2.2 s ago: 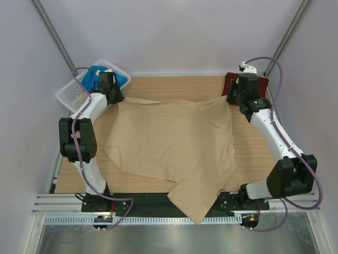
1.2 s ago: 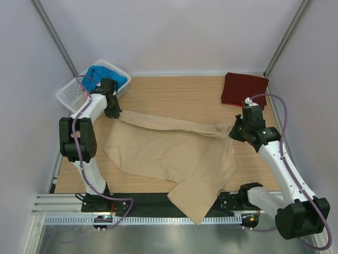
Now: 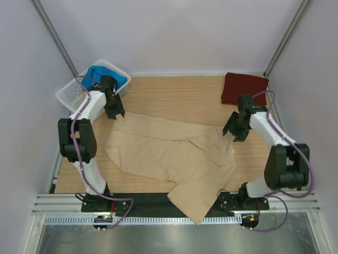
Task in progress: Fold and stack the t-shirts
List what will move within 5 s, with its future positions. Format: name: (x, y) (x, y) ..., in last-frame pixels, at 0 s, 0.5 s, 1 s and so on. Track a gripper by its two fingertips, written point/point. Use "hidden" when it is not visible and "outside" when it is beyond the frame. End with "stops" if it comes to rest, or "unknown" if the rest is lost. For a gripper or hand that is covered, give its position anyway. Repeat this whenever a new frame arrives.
robot's left gripper: (117, 119)/(123, 116) (124, 121)/(128, 120) (123, 121)/(126, 120) (121, 121)/(125, 120) stops
robot's right gripper: (225, 135)/(234, 140) (229, 120)/(236, 124) (229, 125)/(234, 128) (230, 128)/(234, 130) (235, 132)/(236, 132) (238, 132)/(240, 133) (240, 130)/(243, 132) (238, 130)/(241, 131) (237, 132)/(240, 133) (241, 134)/(241, 134) (242, 143)/(242, 143)

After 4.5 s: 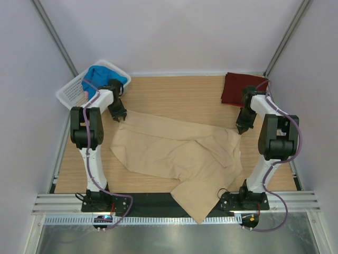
tan t-shirt: (181, 155) (181, 155) (181, 155) (181, 155) (182, 154) (183, 151) (185, 147) (188, 141) stops
robot's left gripper: (120, 122)/(123, 120) (120, 122)/(124, 120) (120, 122)/(128, 118) (130, 116)/(136, 115) (130, 119)/(134, 118) (131, 118)/(133, 118) (127, 117)/(131, 117) (124, 110)/(132, 108) (125, 116)/(134, 114) stops
robot's right gripper: (241, 134)/(241, 134) (242, 142)/(242, 142) (242, 128)/(246, 131) (238, 130)/(243, 132) (239, 133)/(243, 135) (245, 136)/(245, 136) (239, 113)/(239, 113) (233, 107)/(238, 109) (208, 118)/(213, 119) (210, 117)/(212, 118) (210, 120)/(211, 120)

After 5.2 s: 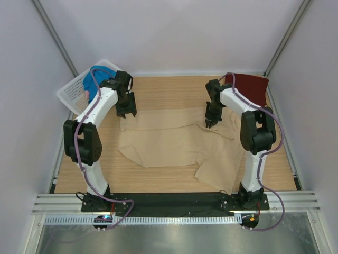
tan t-shirt: (188, 141) (188, 141) (188, 141) (188, 141) (188, 141) (188, 141) (188, 141) (188, 141) (188, 141) (175, 141) (174, 140)
robot's left gripper: (126, 117)/(134, 116) (128, 119)/(136, 117) (155, 119)/(162, 118) (153, 119)/(160, 118) (152, 117)/(158, 116) (133, 134)/(140, 132) (128, 145)/(134, 144) (128, 146)/(134, 144) (131, 146)/(132, 146) (118, 148)/(118, 148) (116, 146)/(118, 146)
robot's right gripper: (207, 127)/(209, 128) (213, 123)/(218, 125) (226, 119)/(230, 121) (225, 140)/(229, 142) (231, 122)/(235, 124) (231, 126)/(236, 127) (214, 160)/(220, 160) (207, 151)/(214, 152) (183, 132)/(188, 132) (166, 130)/(172, 130) (200, 127)/(218, 129)

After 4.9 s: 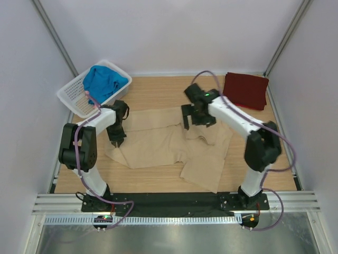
tan t-shirt: (174, 140) (174, 140) (174, 140) (174, 140) (174, 140) (174, 140) (174, 140) (172, 136) (170, 130) (169, 127) (168, 126)
robot's left gripper: (116, 146)/(118, 146) (116, 147)/(120, 146) (116, 147)/(121, 146) (117, 148)/(121, 146) (117, 151)/(121, 150) (118, 150)/(120, 150) (112, 156)/(112, 156) (103, 156)/(103, 156) (106, 134)/(106, 134) (104, 130)/(104, 130) (106, 128)/(106, 128)
robot's right gripper: (190, 129)/(207, 127) (214, 164)/(231, 168) (217, 180)/(225, 184) (217, 176)/(218, 177) (218, 176)/(218, 176) (219, 176)/(219, 176) (220, 174)/(220, 174) (222, 159)/(222, 159) (223, 126)/(223, 126) (217, 116)/(217, 116) (215, 113)/(215, 113)

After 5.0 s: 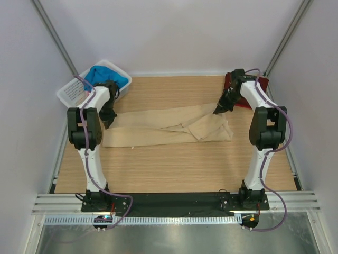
robot's left gripper: (106, 128)/(106, 128) (98, 128)/(112, 123) (117, 141)/(122, 139) (116, 144)/(121, 143) (116, 144)/(121, 143) (116, 144)/(121, 142) (131, 131)/(137, 130) (164, 112)/(171, 110) (177, 110)/(184, 108) (186, 111)/(189, 110) (184, 109)/(184, 109)
robot's right gripper: (215, 114)/(215, 114) (218, 109)/(223, 112) (198, 130)/(205, 134) (196, 134)/(202, 138) (192, 115)/(192, 115) (197, 106)/(204, 109) (209, 110)/(215, 112) (213, 111)/(217, 112) (213, 109)/(213, 109) (212, 107)/(212, 107) (213, 102)/(213, 102)

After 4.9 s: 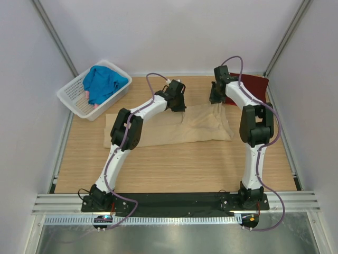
tan t-shirt: (168, 126) (168, 126) (168, 126) (168, 126) (169, 128) (169, 128) (161, 128) (162, 131) (163, 132) (163, 131) (163, 129)
robot's left gripper: (184, 110)/(184, 110) (178, 109)/(182, 108) (165, 100)/(173, 99) (133, 133)/(138, 132) (122, 134)/(128, 132) (114, 143)/(121, 139) (118, 164)/(126, 158) (152, 175)/(162, 171) (157, 141)/(167, 137) (129, 139)/(142, 138) (134, 150)/(148, 152)
robot's right gripper: (213, 103)/(213, 103) (210, 101)/(211, 101) (215, 112)/(221, 113) (212, 126)/(218, 128) (216, 137)/(222, 138) (212, 129)/(219, 130) (194, 105)/(201, 106) (185, 94)/(194, 95) (187, 93)/(198, 95) (177, 112)/(187, 114) (176, 103)/(188, 103)

